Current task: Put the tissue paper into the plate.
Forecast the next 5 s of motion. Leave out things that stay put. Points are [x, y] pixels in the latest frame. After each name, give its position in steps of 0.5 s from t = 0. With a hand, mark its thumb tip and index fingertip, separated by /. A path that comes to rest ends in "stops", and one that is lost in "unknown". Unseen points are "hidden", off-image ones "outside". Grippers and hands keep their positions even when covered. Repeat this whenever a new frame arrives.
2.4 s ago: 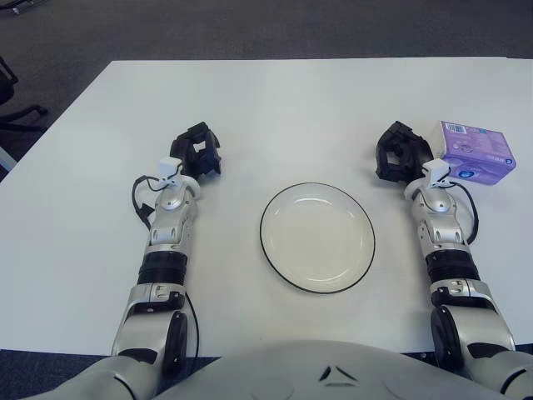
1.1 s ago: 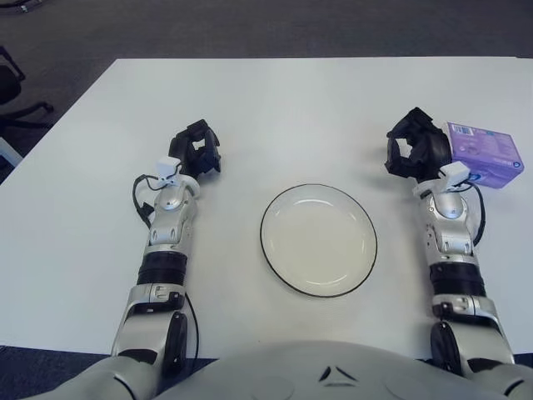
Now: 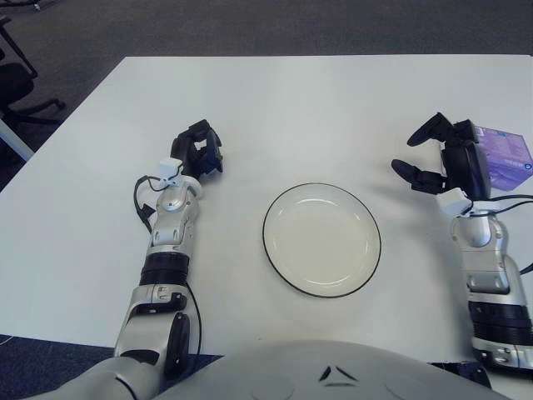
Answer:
purple tissue pack: [488, 157] [486, 156] [486, 156] [484, 155] [483, 155] [482, 155] [481, 154] [480, 151] [479, 144] stops
right robot hand: [392, 162]/[408, 144] [412, 165]/[427, 126] [442, 167]/[453, 114] [452, 167]/[467, 108] [461, 168]/[480, 102] [461, 170]/[479, 105] [454, 174]/[467, 116] [448, 173]/[461, 119] [445, 164]/[461, 111] [444, 161]/[461, 110] [445, 161]/[460, 115]

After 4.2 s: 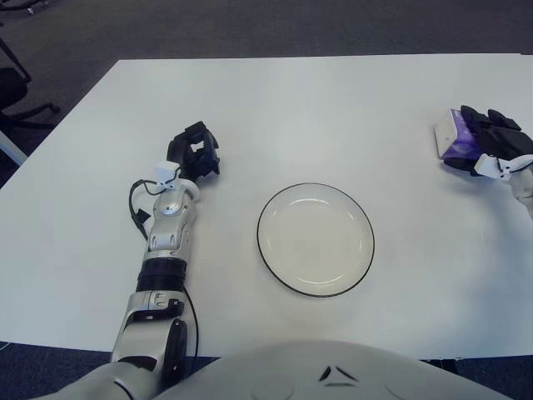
purple tissue pack: [478, 142] [479, 141] [479, 140] [476, 139] [467, 138] [422, 115] [388, 97] [355, 105] [328, 130] [322, 158] [323, 179]
right robot hand: [444, 161]/[461, 107] [445, 161]/[461, 112] [446, 161]/[460, 116] [444, 160]/[457, 118] [440, 158]/[451, 117] [401, 143]/[410, 94] [371, 130]/[376, 73] [345, 140]/[339, 80] [331, 166]/[309, 106] [335, 193]/[298, 137] [344, 213]/[296, 162]

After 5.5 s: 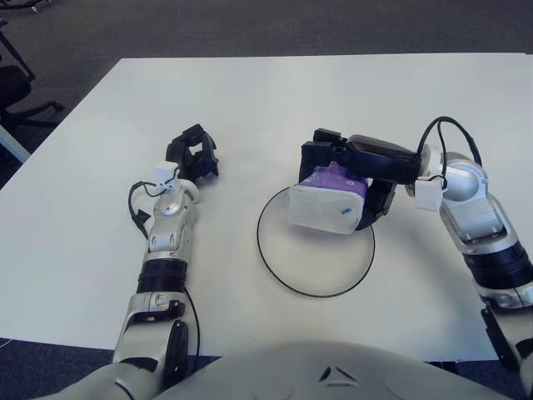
purple tissue pack: [331, 194] [331, 200] [328, 202] [326, 203] [328, 206] [331, 212] stops
right robot hand: [356, 228]/[300, 183] [367, 234]/[299, 198] [367, 239]/[286, 194] [367, 240]/[278, 184] [372, 231]/[283, 167] [380, 221]/[293, 149] [380, 222]/[293, 148] [379, 222]/[293, 148] [379, 222]/[292, 148] [376, 223]/[290, 149] [358, 152]/[326, 82]

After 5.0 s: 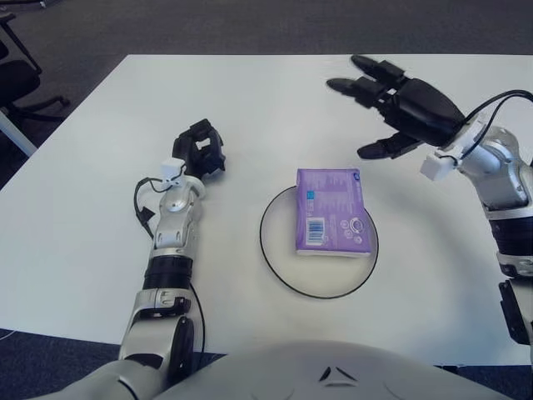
right robot hand: [358, 152]/[326, 82] [369, 137]/[354, 68] [377, 128]/[371, 75] [392, 121]/[390, 86] [398, 122]/[393, 102] [393, 132]/[391, 119] [381, 148]/[384, 138] [376, 154]/[382, 144] [373, 155]/[378, 148] [374, 156]/[377, 151] [377, 156]/[379, 152]

